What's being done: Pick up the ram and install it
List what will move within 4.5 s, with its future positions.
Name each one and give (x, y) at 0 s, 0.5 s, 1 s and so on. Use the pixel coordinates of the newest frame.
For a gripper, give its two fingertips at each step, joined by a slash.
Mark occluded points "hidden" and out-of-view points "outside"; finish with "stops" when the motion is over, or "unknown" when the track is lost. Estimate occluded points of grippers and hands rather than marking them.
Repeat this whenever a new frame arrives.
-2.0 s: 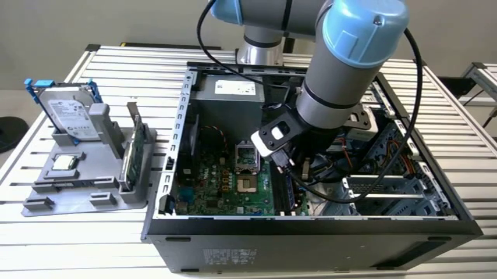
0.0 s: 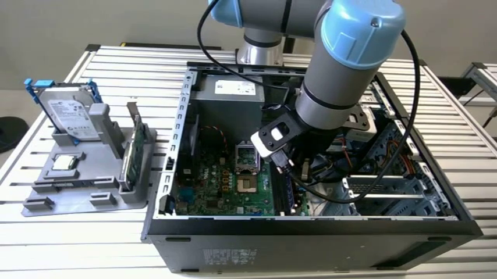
gripper: (290, 175)/(290, 175) (290, 175)/(290, 175) (290, 175)/(290, 175) (291, 171)/(291, 171) (293, 164)/(293, 164) (296, 157)/(296, 157) (298, 150)/(298, 150) (301, 143)/(301, 143) stops

